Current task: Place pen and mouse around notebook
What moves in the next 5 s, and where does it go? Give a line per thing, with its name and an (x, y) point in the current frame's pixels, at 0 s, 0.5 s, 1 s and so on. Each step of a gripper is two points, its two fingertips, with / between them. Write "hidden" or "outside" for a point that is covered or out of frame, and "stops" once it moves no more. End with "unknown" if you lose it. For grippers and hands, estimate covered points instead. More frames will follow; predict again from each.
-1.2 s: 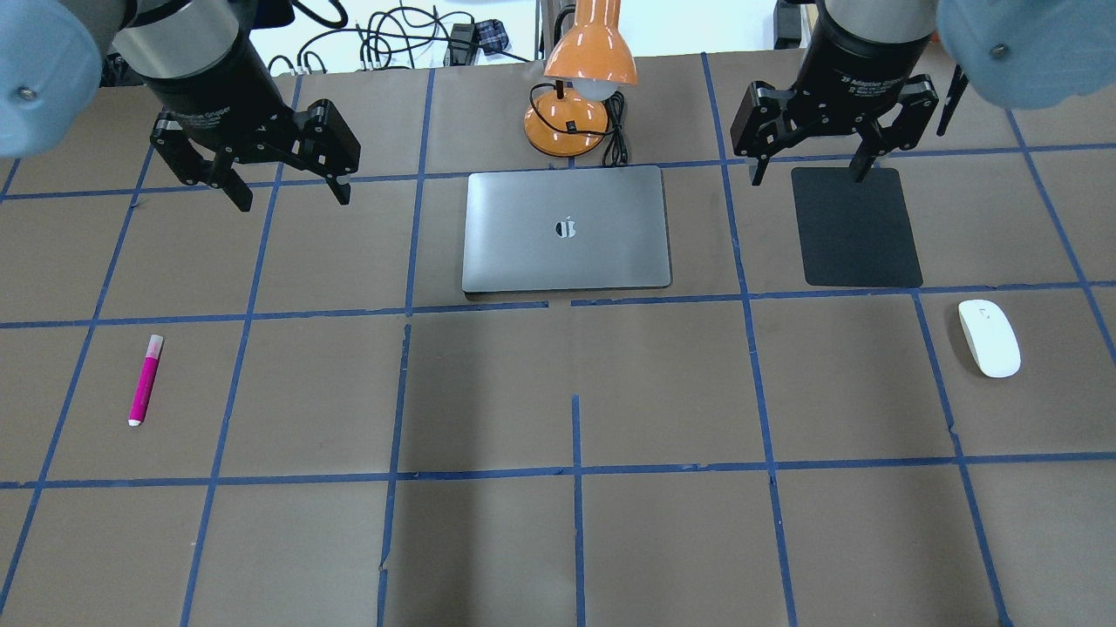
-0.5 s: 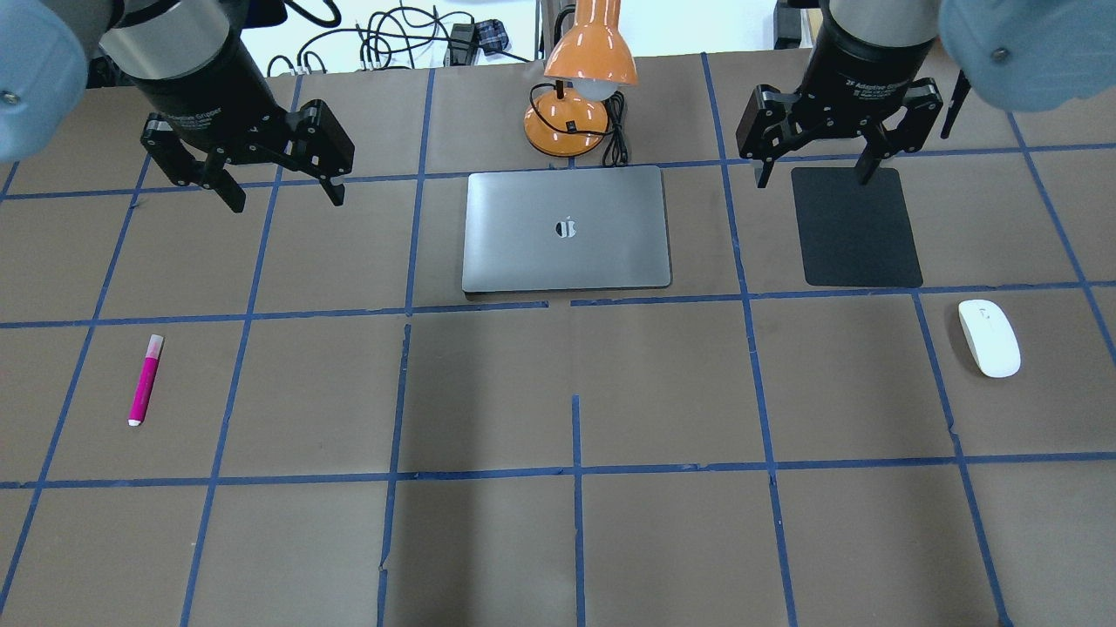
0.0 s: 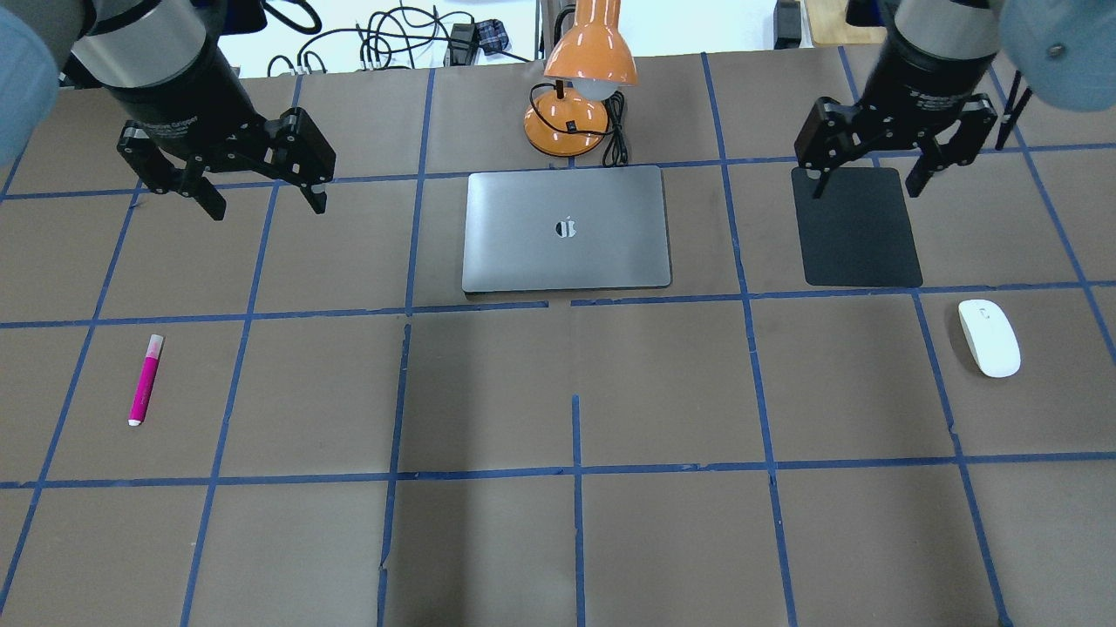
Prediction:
pink marker pen: (145, 380) (145, 380) (145, 380) (145, 380) (141, 381) (136, 381) (147, 377) (246, 350) (345, 322) (429, 337) (513, 354)
white computer mouse: (989, 338) (989, 338) (989, 338) (989, 338) (989, 338) (989, 338) (973, 270) (919, 253) (865, 236) stops
robot's left gripper: (226, 213)/(319, 207) (169, 218)/(257, 215) (77, 279)/(149, 274) (104, 342)/(163, 343) (116, 364)/(165, 364) (139, 373)/(150, 373) (141, 371)/(152, 370) (214, 334)/(226, 329) (359, 318)/(368, 310) (490, 333)/(494, 323) (557, 353)/(559, 342)
robot's right gripper: (821, 193)/(910, 192) (919, 235)/(1003, 232) (947, 308)/(1022, 304) (953, 335)/(1021, 329) (957, 338)/(1022, 331) (958, 335)/(1005, 330) (946, 262)/(989, 258) (856, 231)/(896, 230) (836, 230)/(882, 229) (837, 216)/(899, 211) (816, 215)/(894, 209)

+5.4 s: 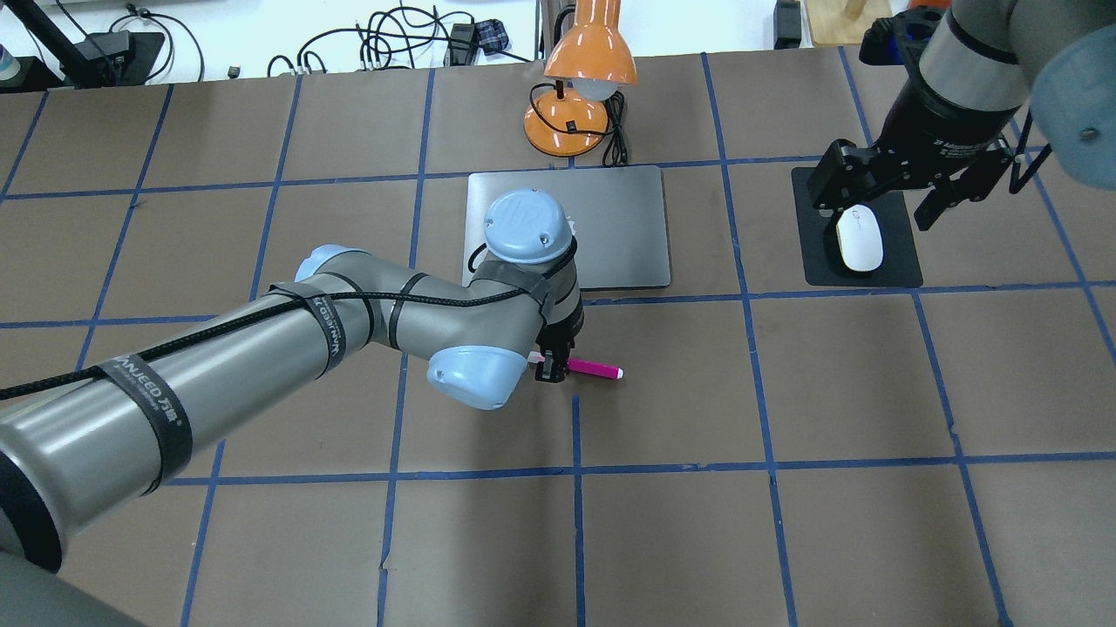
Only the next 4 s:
robot's left gripper: (563, 365)/(566, 349) (537, 357)/(565, 300) (432, 281)/(499, 243) (276, 198)/(363, 177) (242, 199)/(331, 183) (250, 204)/(338, 188) (245, 204)/(333, 190) stops
robot's right gripper: (825, 226)/(914, 223) (801, 235)/(890, 230) (768, 203)/(856, 198) (767, 182)/(855, 176) stops

